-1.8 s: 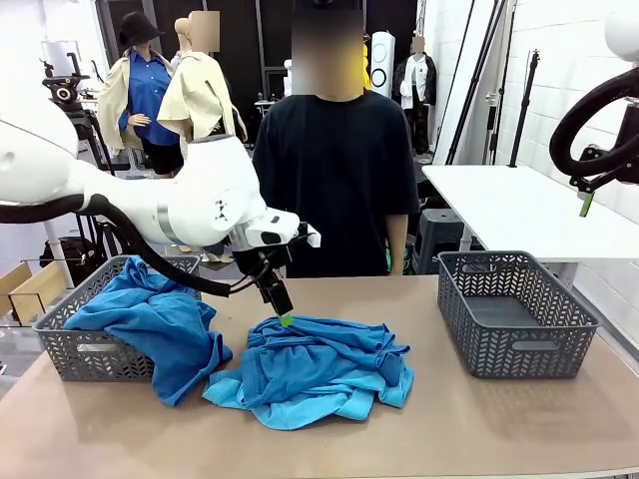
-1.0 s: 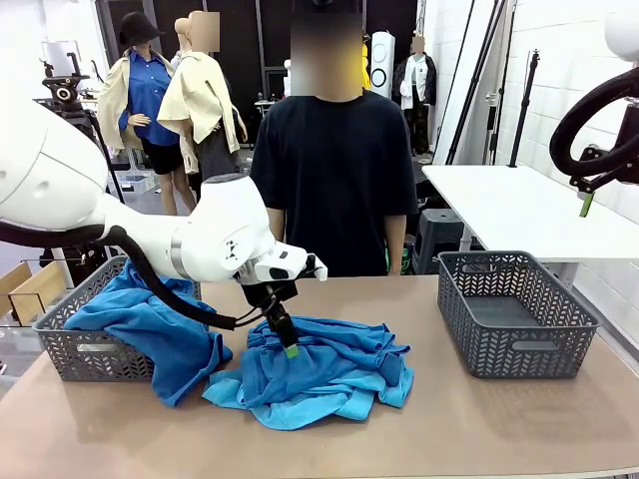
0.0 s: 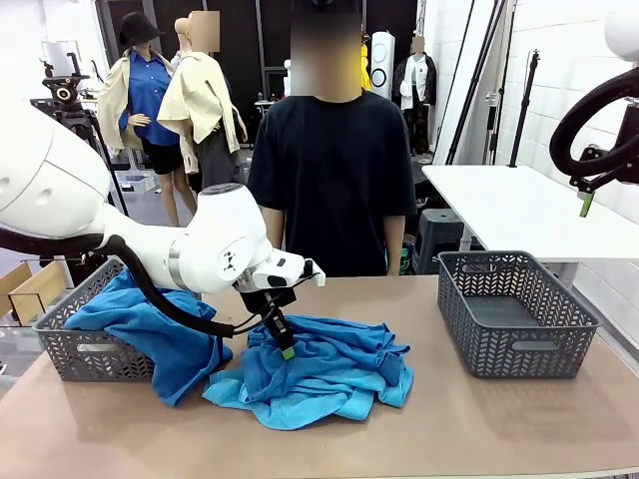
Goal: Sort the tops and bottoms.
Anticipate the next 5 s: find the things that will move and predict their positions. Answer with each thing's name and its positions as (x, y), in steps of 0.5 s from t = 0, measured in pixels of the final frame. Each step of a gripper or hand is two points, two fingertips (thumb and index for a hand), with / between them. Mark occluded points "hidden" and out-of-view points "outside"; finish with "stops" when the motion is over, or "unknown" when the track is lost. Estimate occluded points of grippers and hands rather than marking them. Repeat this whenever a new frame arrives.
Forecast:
dark blue shirt with red logo: (318, 354) (318, 351) (313, 349) (306, 347) (302, 346) (301, 348) (300, 350) (300, 350) (300, 350) (299, 350) (295, 339)
robot's left gripper: (291, 359)/(284, 347) (289, 346)/(287, 344) (285, 316)/(283, 314) (280, 308)/(278, 306) (282, 324)/(276, 317) (283, 324)/(273, 313) (279, 327)/(265, 311) (276, 353)/(260, 329) (276, 358)/(264, 339) (274, 351)/(269, 344) (272, 342)/(270, 340)

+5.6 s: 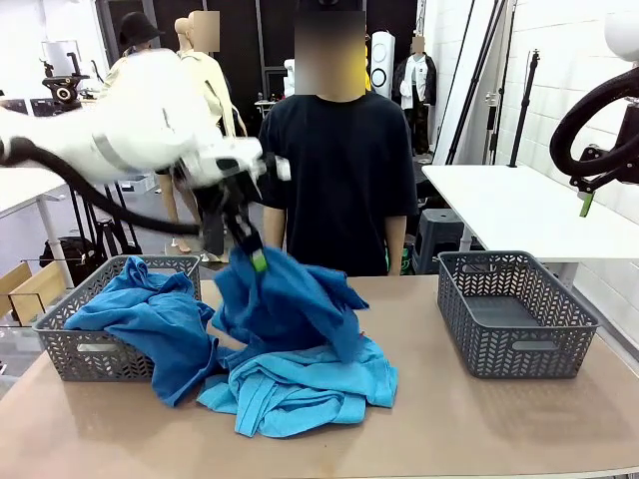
dark blue shirt with red logo: (285, 307) (267, 201) (302, 147) (285, 150) (294, 150) (296, 150) (294, 150) (294, 151) (289, 150) (243, 152) (144, 160)
hand on the left: outside outside outside (278, 259)/(268, 265) (189, 180)/(176, 183) (162, 179)/(148, 189) (156, 204)/(142, 223) (153, 219)/(138, 242) (158, 217)/(142, 240) (170, 212)/(153, 236) (182, 207)/(168, 231)
robot's left gripper: (264, 267)/(262, 265) (261, 119)/(259, 117) (276, 37)/(273, 35) (274, 39)/(272, 38) (276, 37)/(274, 35) (276, 37)/(274, 36) (276, 37)/(274, 36) (276, 37)/(274, 36) (276, 38)/(274, 36) (218, 34)/(215, 32) (129, 79)/(126, 77)

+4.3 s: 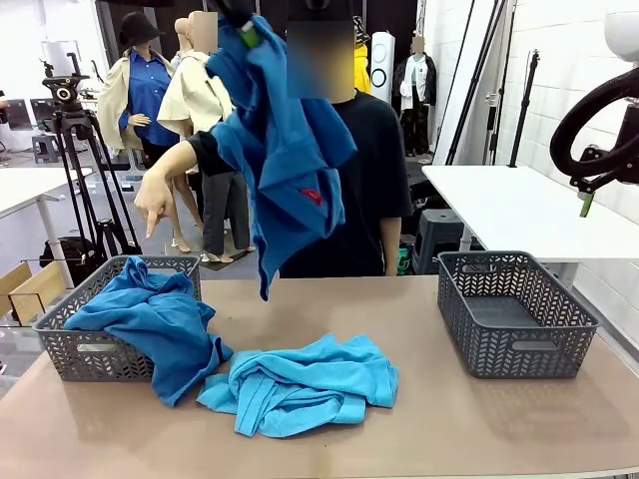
dark blue shirt with red logo: (283, 149) (183, 157) (128, 196) (119, 233) (121, 254) (124, 276) (125, 288) (124, 302) (125, 308) (124, 303) (123, 302)
plain dark blue garment: (153, 325) (153, 325) (153, 325) (153, 326) (153, 328) (153, 329) (153, 332) (153, 337) stops
hand on the left: (165, 215)/(148, 237) (177, 209)/(162, 233) (182, 208)/(170, 232) (180, 210)/(168, 233) (178, 211)/(163, 235) (175, 213)/(159, 236) (175, 213)/(158, 235) (174, 212)/(157, 234) (173, 212)/(156, 234) (173, 212)/(156, 234) (258, 265)/(246, 278)
robot's left gripper: (257, 38)/(254, 36) (158, 51)/(155, 49) (99, 120)/(95, 119) (108, 189)/(104, 188) (114, 244)/(110, 243) (106, 254)/(102, 252) (114, 272)/(110, 271) (125, 313)/(121, 312) (129, 330)/(126, 329) (125, 312)/(121, 311) (129, 303)/(109, 295)

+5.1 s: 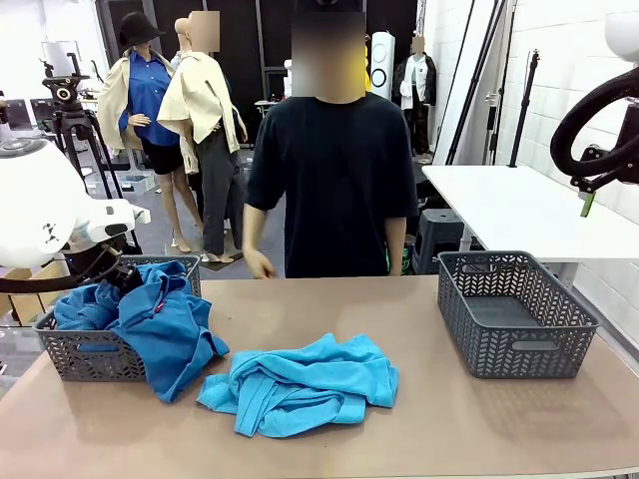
robot's left gripper: (130, 301)/(107, 293) (131, 269)/(94, 256) (70, 228)/(29, 216) outside outside stops
robot's right gripper: outside/(587, 217) outside/(587, 217) outside/(587, 217) outside/(587, 217) outside/(587, 217) outside/(587, 217) (591, 204)/(529, 193) (403, 208)/(351, 203) (367, 288)/(315, 291) (360, 276)/(310, 281) (319, 332)/(283, 352)

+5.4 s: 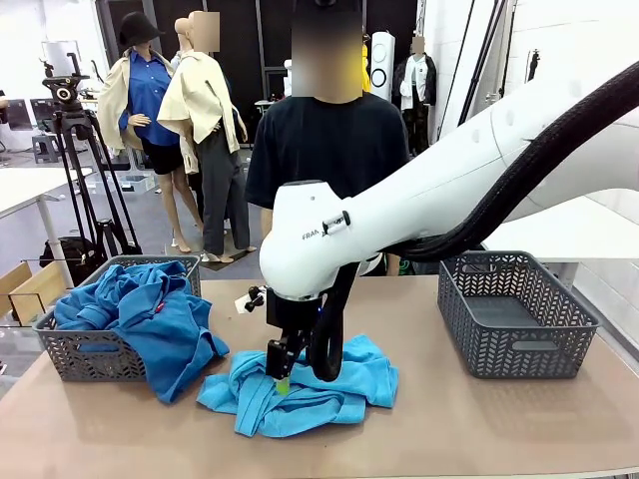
light blue garment: (303, 385) (303, 385) (303, 386) (303, 384) (303, 382) (304, 380) (314, 291) (303, 249) (299, 229) stops
hand on the left: outside outside outside outside outside outside outside outside outside (261, 246)/(251, 252) (177, 180)/(162, 183)
robot's right gripper: (309, 368)/(281, 393) (310, 374)/(286, 405) (314, 381)/(291, 415) (309, 392)/(297, 410) (304, 393)/(302, 397) (306, 376)/(304, 379) (321, 260)/(317, 263) (308, 212)/(303, 215) (310, 181)/(305, 183) (309, 189)/(304, 191) (309, 189)/(304, 191)

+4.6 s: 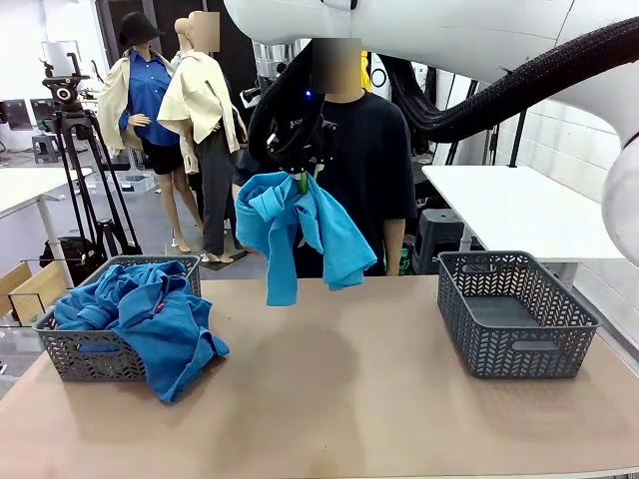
light blue garment: (301, 231) (301, 231) (301, 231) (301, 231) (298, 233) (288, 244) (220, 268) (191, 272) (185, 271) (174, 246) (149, 229)
hand on the left: (261, 246)/(251, 252) (156, 164)/(140, 166) (152, 216)/(138, 241) (147, 218)/(135, 245) (147, 219)/(135, 246) (151, 219)/(138, 246) (158, 214)/(143, 238) outside outside outside outside
robot's right gripper: (309, 189)/(304, 191) (309, 189)/(304, 191) (309, 189)/(304, 191) (309, 189)/(304, 191) (309, 189)/(304, 191) (304, 198)/(299, 200) (231, 226)/(225, 227) (186, 229)/(181, 229) (186, 226)/(180, 226) (177, 209)/(173, 207) (137, 194)/(134, 190)

